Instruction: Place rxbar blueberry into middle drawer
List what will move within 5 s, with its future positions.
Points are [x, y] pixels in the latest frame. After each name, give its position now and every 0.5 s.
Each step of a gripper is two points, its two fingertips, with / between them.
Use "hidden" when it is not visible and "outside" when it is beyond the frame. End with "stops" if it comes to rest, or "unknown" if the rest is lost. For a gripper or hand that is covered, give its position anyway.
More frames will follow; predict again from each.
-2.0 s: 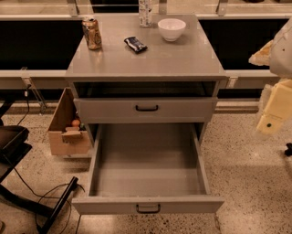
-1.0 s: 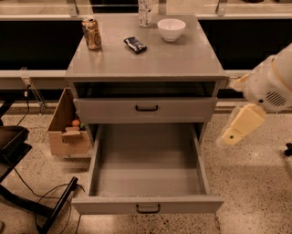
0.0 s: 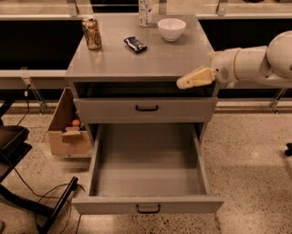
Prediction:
robot gripper with yellow fingers: [178, 85]/[182, 80] [178, 71]/[182, 67] [178, 56]/[182, 53] [166, 45]/[170, 42] [155, 34]/[160, 31] [147, 23]/[152, 20] [136, 21]/[141, 18] [127, 29]/[133, 26] [123, 40]/[130, 35] [123, 47]/[130, 41] [123, 49]/[130, 42]

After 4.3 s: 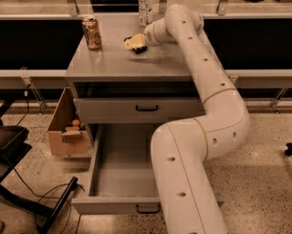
dark blue rxbar snack bar: [136, 44] [136, 44] [136, 44] [135, 45] [132, 46] [132, 45] [136, 41] [157, 29] hidden hidden [184, 12]
robot gripper with yellow fingers: [123, 46]/[130, 40] [123, 48]/[130, 42] [122, 51]/[130, 43] [123, 51]/[129, 44] [125, 49]/[129, 45] [128, 46]/[130, 44] [132, 43]/[134, 40] [152, 31]/[154, 28] outside outside [183, 18]/[185, 15]

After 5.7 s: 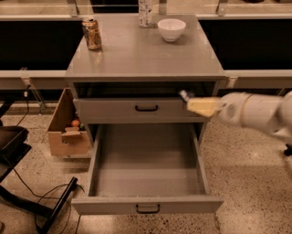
dark blue rxbar snack bar: [192, 101] [184, 115] [170, 124] [154, 132] [137, 142] [130, 154] [123, 166] [117, 174] [116, 175] [118, 177] [123, 184]
robot gripper with yellow fingers: [188, 105]/[189, 102] [182, 118]/[184, 116] [169, 128]/[170, 125] [152, 136]/[154, 133] [136, 145]/[137, 143] [128, 157]/[130, 155] [120, 170]/[122, 167] [113, 178]/[115, 176] [112, 179]/[115, 176] [110, 180]/[113, 176] [103, 183]/[109, 177]

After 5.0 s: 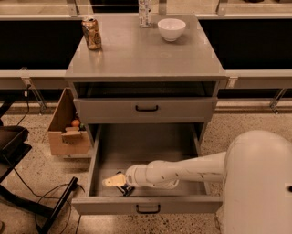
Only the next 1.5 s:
robot gripper with yellow fingers: [103, 183]/[109, 177] [109, 177]/[114, 172] [115, 172]/[120, 166] [119, 168]/[124, 163]

